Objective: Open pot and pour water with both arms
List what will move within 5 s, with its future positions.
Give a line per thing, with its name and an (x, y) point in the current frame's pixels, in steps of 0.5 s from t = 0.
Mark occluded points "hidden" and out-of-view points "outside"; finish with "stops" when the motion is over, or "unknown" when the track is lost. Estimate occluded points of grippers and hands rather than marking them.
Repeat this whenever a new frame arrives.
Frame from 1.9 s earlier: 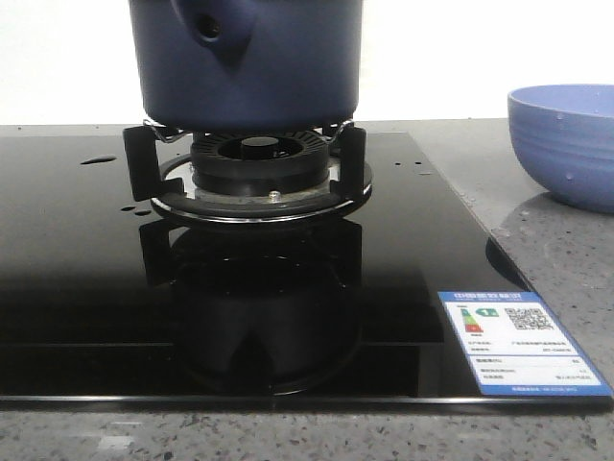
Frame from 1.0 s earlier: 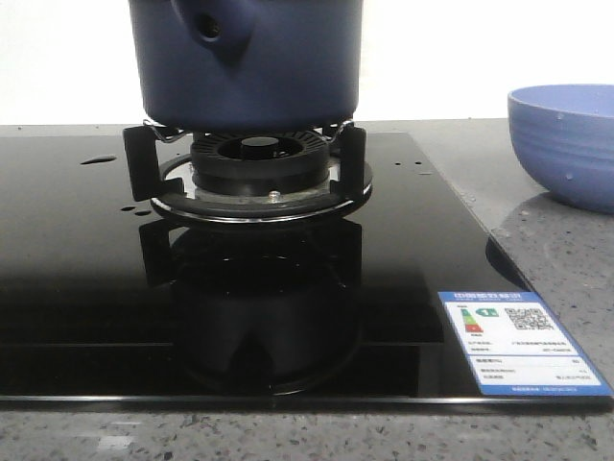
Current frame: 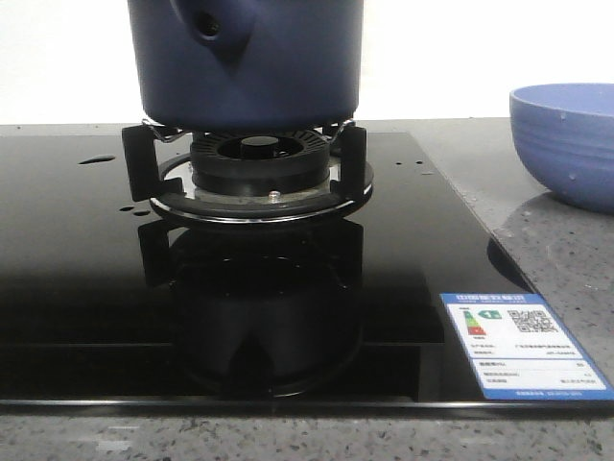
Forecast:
light blue bowl: (570, 144) (570, 144) (570, 144) (570, 144) (570, 144) (570, 144) (570, 144) (570, 144) (568, 123) (563, 71) (558, 29)

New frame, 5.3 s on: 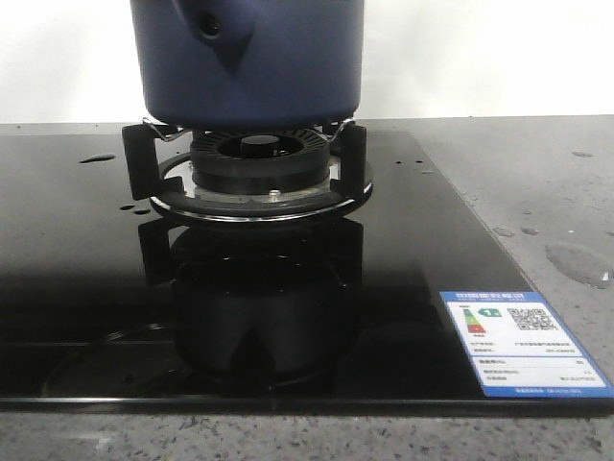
light blue bowl: hidden hidden hidden hidden hidden hidden hidden hidden hidden (557, 121) (558, 140)

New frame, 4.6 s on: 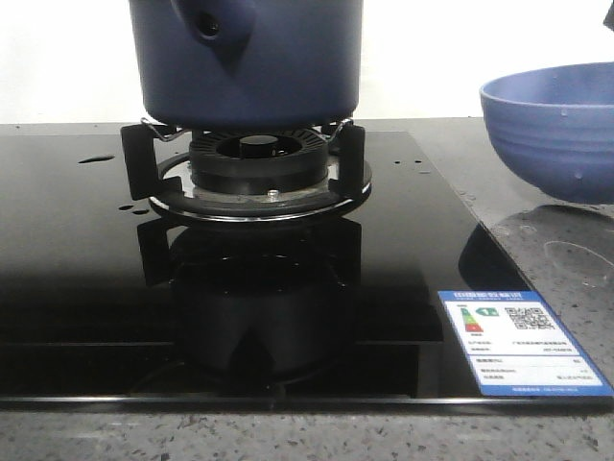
light blue bowl: (557, 131) (558, 143) (562, 149) stops

